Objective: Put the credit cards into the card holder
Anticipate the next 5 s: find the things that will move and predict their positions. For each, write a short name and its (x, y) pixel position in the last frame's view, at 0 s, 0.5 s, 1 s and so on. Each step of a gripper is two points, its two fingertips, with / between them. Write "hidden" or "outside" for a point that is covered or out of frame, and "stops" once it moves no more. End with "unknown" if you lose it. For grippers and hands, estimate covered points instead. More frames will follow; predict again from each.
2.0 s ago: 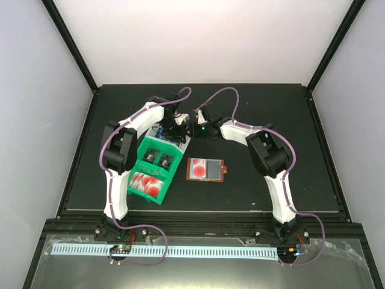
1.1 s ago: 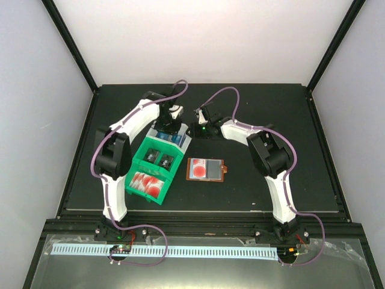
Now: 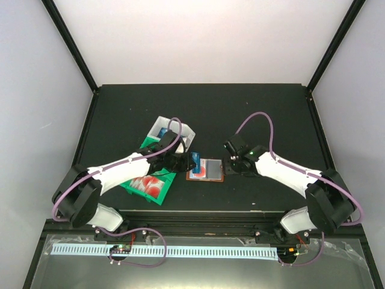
blue credit card: (196, 163) (201, 162) (202, 166) (202, 168) (204, 168) (203, 169) (203, 169) (204, 169) (206, 169) (207, 169) (209, 170)
robot's left gripper: (195, 165)/(195, 165) (201, 164)/(201, 164) (202, 168)/(202, 168) (200, 171)/(200, 171) (203, 171)/(204, 170) (201, 172)/(201, 172) (203, 172)/(203, 172) (201, 172)/(206, 170) (201, 170)/(201, 170) (203, 170)/(203, 170) (207, 172)/(211, 171)
robot's right gripper: (223, 169)/(237, 168) (218, 174)/(231, 173) (215, 172)/(227, 171) (216, 171)/(226, 171) (216, 171)/(226, 171) (216, 171)/(226, 171) (216, 171)/(226, 171) (217, 172)/(227, 172) stops

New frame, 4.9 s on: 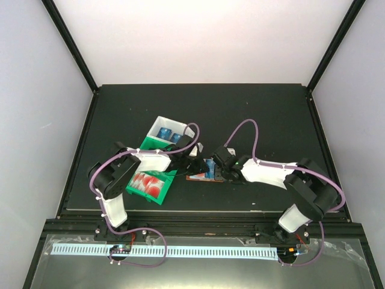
blue credit card: (208, 169) (210, 172) (212, 175) (212, 176) (211, 176) (211, 176) (211, 176) (211, 173) (212, 172) hidden hidden
green and white card bins: (158, 161) (158, 161) (158, 161) (158, 161) (155, 160) (149, 156) (142, 151) stops
robot's left gripper: (206, 171)/(209, 170) (204, 173)/(212, 173) (208, 177)/(216, 177) (204, 176)/(217, 177) (181, 177)/(199, 181) (162, 170)/(182, 171) (180, 172)/(195, 170) (186, 174)/(198, 171) (190, 175)/(201, 171) (188, 177)/(199, 173) (187, 176)/(198, 172)
robot's right gripper: (217, 173)/(227, 173) (218, 171)/(230, 172) (216, 176)/(227, 177) (219, 172)/(230, 173) (220, 171)/(231, 172) (218, 172)/(230, 173) (216, 179)/(228, 180) (212, 178)/(223, 180) (209, 176)/(219, 178) (207, 173)/(218, 175) (194, 174)/(205, 174)

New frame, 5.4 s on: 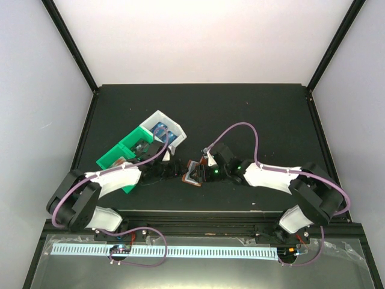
brown leather card holder: (195, 172) (194, 172) (193, 172) (194, 171) (195, 170) (195, 167) (194, 161) (193, 153) hidden (185, 146) (188, 147)
robot's left gripper: (177, 173)/(188, 170) (174, 175)/(186, 173) (174, 177)/(186, 174) (179, 176)/(186, 175) (182, 174)/(186, 173) (183, 173)/(187, 172) (184, 173)/(188, 172) (174, 153)/(188, 152) (176, 147)/(193, 143) (178, 149)/(185, 146) (178, 147)/(180, 146)
robot's right gripper: (190, 176)/(201, 175) (187, 167)/(198, 166) (182, 168)/(195, 168) (186, 162)/(198, 162) (199, 168)/(210, 170) (194, 170)/(201, 172) (196, 167)/(197, 167) (198, 151)/(200, 150) (190, 157)/(192, 156) (184, 156)/(186, 155) (181, 162)/(195, 152)

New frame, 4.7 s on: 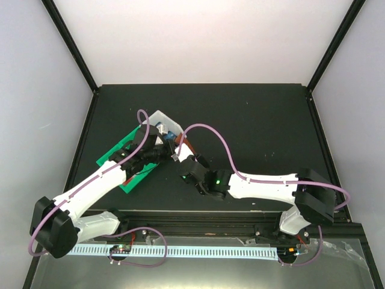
brown leather card holder: (185, 146) (191, 148) (196, 153) (198, 157) (200, 147) (200, 144) (201, 147) (200, 145) (200, 148) (208, 161) (217, 175)
robot's left gripper: (181, 148)/(182, 147) (182, 147)/(184, 147) (194, 153)/(194, 154) (194, 152)/(193, 157) (196, 150)/(196, 150) (195, 147)/(195, 147) (196, 149)/(195, 148) (195, 147)/(194, 147) (194, 150)/(193, 150) (203, 163)/(204, 162) (213, 178)/(215, 178)
robot's right gripper: (183, 157)/(186, 155) (193, 149)/(209, 140) (199, 152)/(209, 144) (200, 157)/(201, 155) (202, 144)/(205, 146) (215, 145)/(222, 143) (213, 152)/(216, 146) (210, 146)/(215, 141) (225, 137)/(236, 139) (225, 149)/(236, 150) (228, 175)/(236, 177)

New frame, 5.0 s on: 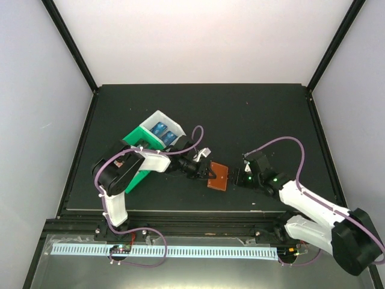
brown leather card holder: (218, 176) (213, 176) (213, 176) (212, 177) (209, 178) stops
robot's left gripper: (213, 178)/(215, 177) (203, 176)/(210, 176) (201, 176)/(210, 176) (200, 177)/(208, 176) (200, 178)/(207, 176) (199, 179)/(204, 178) (199, 180)/(203, 179) (198, 181)/(202, 181) stops
robot's right gripper: (228, 176)/(236, 178) (223, 178)/(231, 180) (217, 169)/(225, 170) (224, 173)/(226, 173) (216, 176)/(216, 176) (212, 176)/(212, 176) (212, 177)/(212, 177) (214, 180)/(214, 180) (212, 180)/(212, 180) stops

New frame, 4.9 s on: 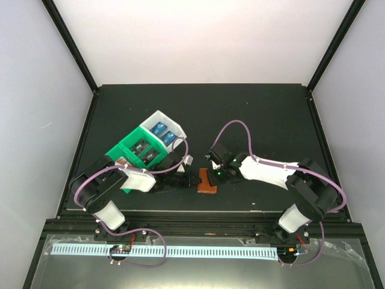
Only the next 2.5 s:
robot's left gripper: (198, 182)/(201, 182) (198, 182)/(201, 182) (198, 182)/(201, 182) (185, 176)/(197, 176) (151, 148)/(171, 150) (117, 146)/(139, 147)
robot's right gripper: (211, 180)/(211, 180) (210, 181)/(211, 181) (210, 181)/(211, 181) (210, 172)/(218, 170) (252, 146)/(272, 148) (286, 149)/(307, 152)

